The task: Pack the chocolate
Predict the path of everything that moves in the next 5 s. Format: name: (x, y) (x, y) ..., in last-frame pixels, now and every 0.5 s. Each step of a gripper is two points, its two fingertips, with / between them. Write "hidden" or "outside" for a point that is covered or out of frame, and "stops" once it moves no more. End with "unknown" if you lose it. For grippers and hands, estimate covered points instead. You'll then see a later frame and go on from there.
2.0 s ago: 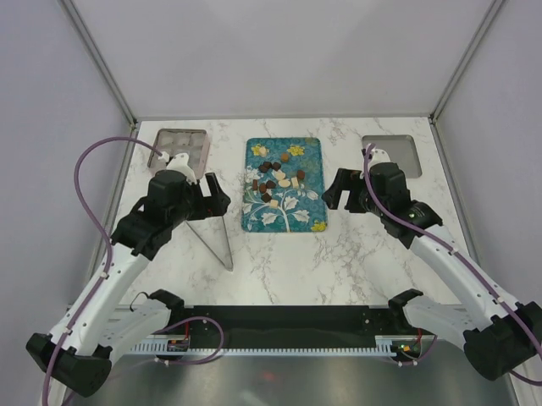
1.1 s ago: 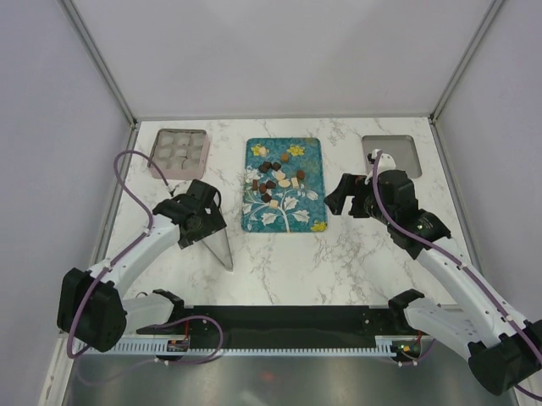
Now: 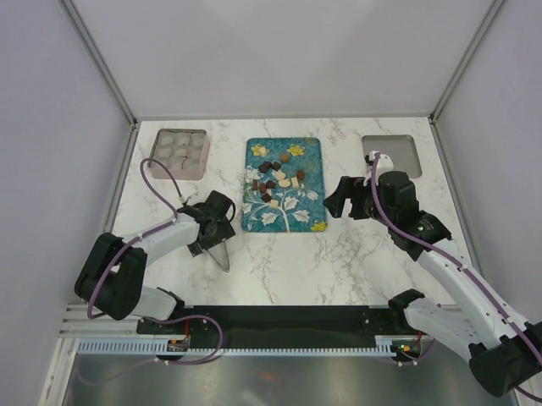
metal tongs: (210, 233) (210, 231) (211, 228) (210, 227) (206, 224) (207, 204) (242, 206) (250, 211) (258, 215) (261, 214) (257, 201)
robot's left gripper: (202, 249)/(225, 237) (202, 248)/(224, 236) (201, 241)/(223, 229) (203, 235)/(222, 227) (199, 233)/(216, 226) (192, 211)/(207, 207) (238, 212)/(251, 214) (252, 216)/(265, 220) (253, 220)/(266, 223) (255, 222)/(265, 225) (259, 209)/(267, 211)

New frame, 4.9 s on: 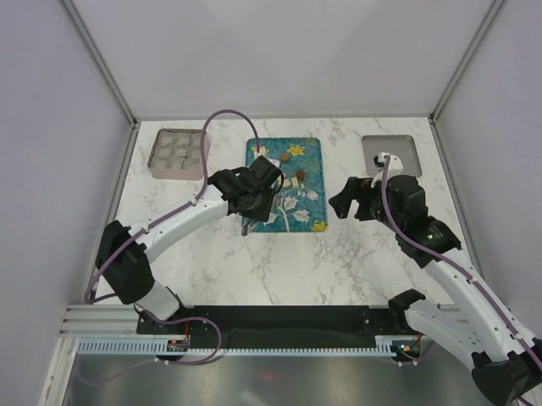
metal tongs: (261, 208) (230, 155) (196, 137) (190, 137) (189, 138) (190, 140) (232, 164) (247, 206) (251, 208) (251, 211) (252, 202)
robot's left gripper: (257, 215)/(266, 217) (231, 157)/(240, 157) (192, 142)/(200, 140) (191, 146)/(199, 144) (189, 147)/(198, 145) (186, 144)/(198, 142) (222, 164)/(236, 165) (240, 206)/(253, 210) (243, 211)/(255, 215) (243, 212)/(255, 216) (247, 206)/(258, 210)

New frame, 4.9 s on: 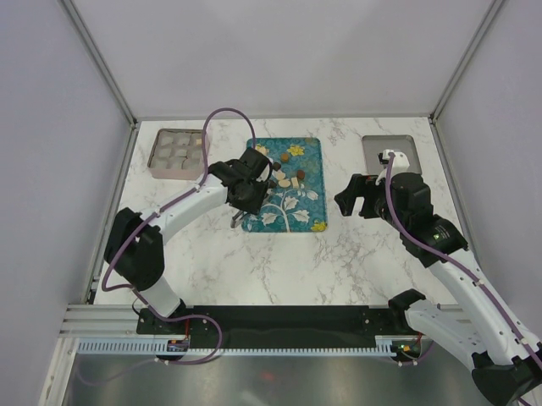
metal tongs: (252, 205) (252, 191) (248, 190) (243, 196) (245, 193) (247, 190) (248, 189) (245, 185) (201, 146) (178, 128) (176, 131)
robot's left gripper: (246, 209)/(257, 212) (248, 199)/(256, 201) (244, 186)/(255, 189) (237, 207)/(248, 210) (235, 204)/(249, 208) (237, 200)/(251, 204) (240, 199)/(250, 202) (240, 197)/(248, 199) (212, 148)/(219, 148) (174, 137)/(180, 135) (174, 146)/(180, 144)

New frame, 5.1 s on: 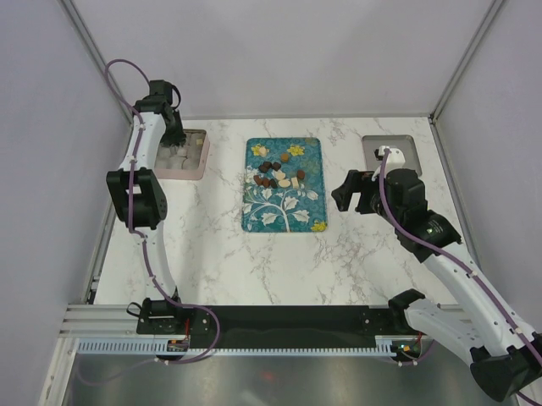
metal tongs: (177, 133) (177, 133) (214, 151) (238, 174) (245, 182) (245, 184) (234, 171) (180, 135) (169, 133) stops
robot's left gripper: (174, 147)/(181, 145) (173, 147)/(183, 145) (196, 141)/(207, 140) (236, 188)/(248, 190) (238, 188)/(250, 190) (240, 192)/(249, 194) (236, 173)/(243, 174) (173, 135)/(179, 134) (163, 144)/(169, 143) stops

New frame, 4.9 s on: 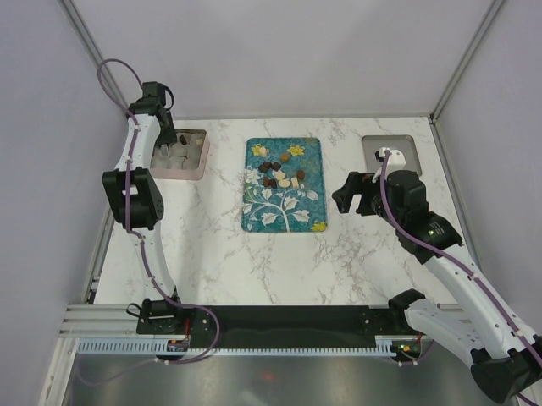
metal tongs: (166, 135) (172, 130) (216, 158) (256, 186) (258, 190) (259, 193) (258, 195) (234, 168) (203, 153) (184, 152) (185, 154)
robot's left gripper: (160, 147)/(170, 145) (163, 140)/(174, 138) (213, 156)/(224, 157) (251, 189)/(262, 192) (251, 194)/(263, 197) (253, 200)/(264, 202) (255, 201)/(263, 203) (249, 181)/(256, 182) (185, 151)/(192, 149) (184, 161)/(191, 159) (187, 166)/(193, 164)

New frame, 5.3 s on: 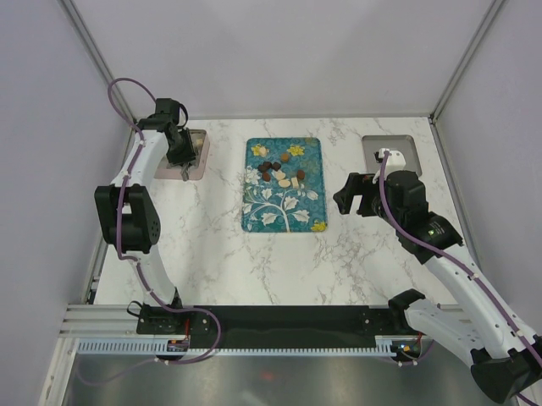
metal tongs: (185, 155) (200, 158) (224, 166) (244, 174) (251, 182) (256, 188) (255, 189) (244, 179) (210, 157) (179, 149) (177, 153)
robot's left gripper: (187, 166)/(194, 164) (184, 159)/(193, 156) (198, 150)/(208, 149) (243, 178)/(253, 180) (248, 190)/(259, 193) (249, 195)/(260, 198) (251, 196)/(259, 199) (246, 187)/(254, 188) (193, 151)/(201, 150) (176, 159)/(183, 157) (176, 165)/(184, 164)

